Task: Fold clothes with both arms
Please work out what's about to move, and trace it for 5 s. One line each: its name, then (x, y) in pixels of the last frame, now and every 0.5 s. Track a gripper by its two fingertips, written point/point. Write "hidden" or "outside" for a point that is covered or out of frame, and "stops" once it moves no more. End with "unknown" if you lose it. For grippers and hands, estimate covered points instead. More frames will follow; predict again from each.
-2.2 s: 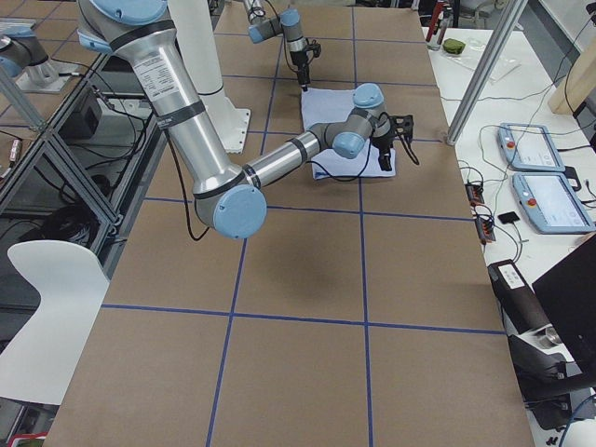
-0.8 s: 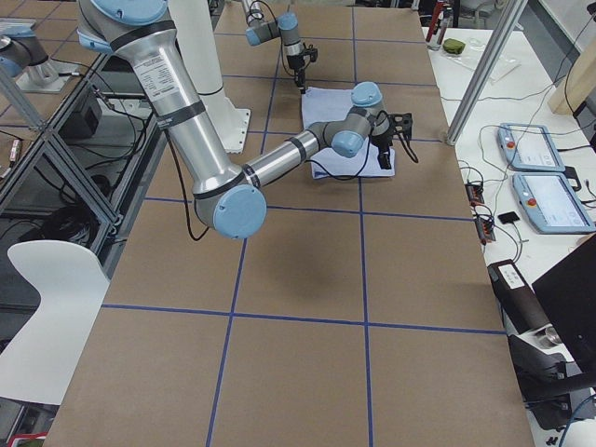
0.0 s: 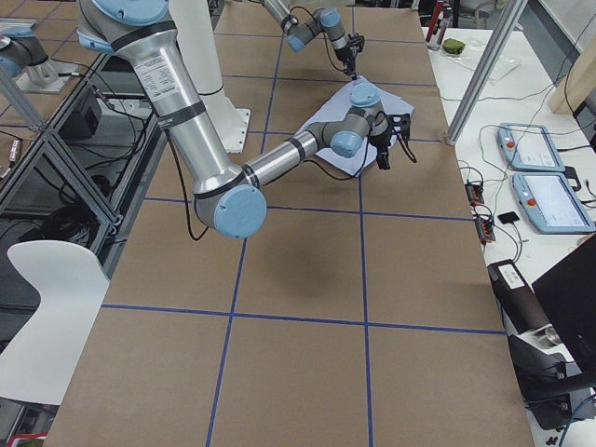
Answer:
light blue cloth: (357, 126) (365, 129) (371, 131) stops
robot's left gripper: (352, 80)/(352, 80) (394, 94)/(394, 94) (406, 99)/(406, 100) (400, 87)/(397, 94) (379, 67)/(375, 76) (352, 78)/(350, 84) (319, 98)/(321, 104) (302, 110)/(305, 115) (300, 113)/(304, 117) (309, 109)/(313, 113) (312, 115)/(315, 119)
robot's right gripper: (388, 147)/(387, 168) (388, 146)/(387, 167) (387, 144)/(386, 165) (380, 138)/(378, 159) (346, 124)/(338, 142) (333, 129)/(322, 145) stops

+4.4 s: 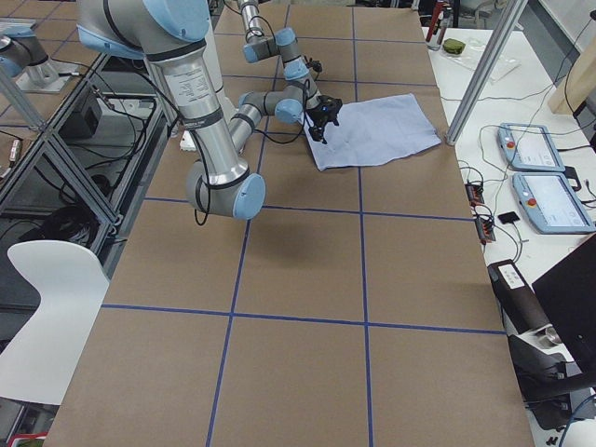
robot's right gripper: (337, 127)/(326, 143) (337, 127)/(326, 143) (336, 126)/(325, 143) (328, 129)/(317, 145) (321, 139)/(310, 151) (324, 143)/(313, 154) (324, 145)/(314, 155) (325, 147)/(314, 157) (326, 146)/(315, 156) (326, 146)/(317, 155) (325, 150)/(323, 151)

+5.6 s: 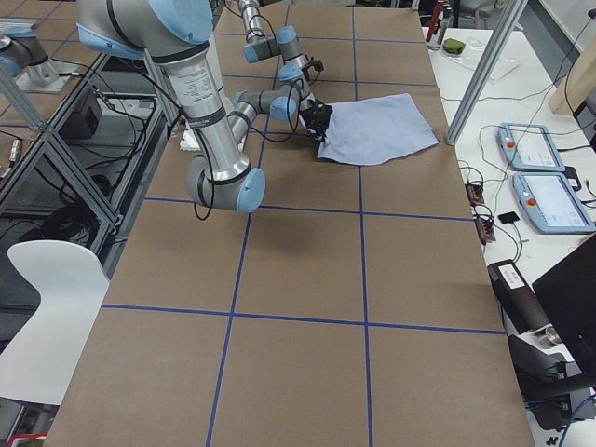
light blue cloth: (372, 129) (339, 134) (314, 133) (322, 138) (327, 141) (330, 142) (331, 142) (335, 140) stops
robot's left gripper: (312, 113)/(312, 113) (300, 89)/(300, 89) (290, 74)/(290, 74) (310, 86)/(310, 86) (335, 98)/(336, 98) (347, 108)/(347, 109) (352, 112)/(352, 113) (355, 92)/(354, 99) (349, 60)/(344, 69) (355, 25)/(346, 36) outside/(345, 10)
robot's right gripper: (325, 141)/(324, 141) (295, 115)/(294, 115) (281, 105)/(280, 106) (307, 111)/(306, 112) (334, 128)/(333, 128) (344, 139)/(344, 140) (351, 141)/(350, 141) (363, 124)/(356, 136) (361, 131)/(357, 148) (363, 175)/(366, 197) (343, 232)/(352, 260)

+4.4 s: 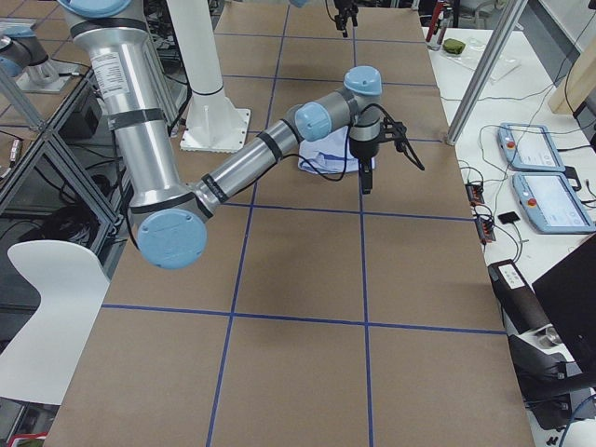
robot's left gripper: (354, 30)/(345, 40) (357, 0)/(347, 11) outside outside outside/(324, 4) outside stops
robot's right gripper: (363, 169)/(365, 190) (347, 227)/(356, 254) (322, 255)/(328, 286) (319, 258)/(323, 289) (317, 259)/(321, 290) (311, 264)/(314, 295) (307, 270)/(310, 302) (303, 274)/(305, 307) (301, 278)/(302, 311) stops

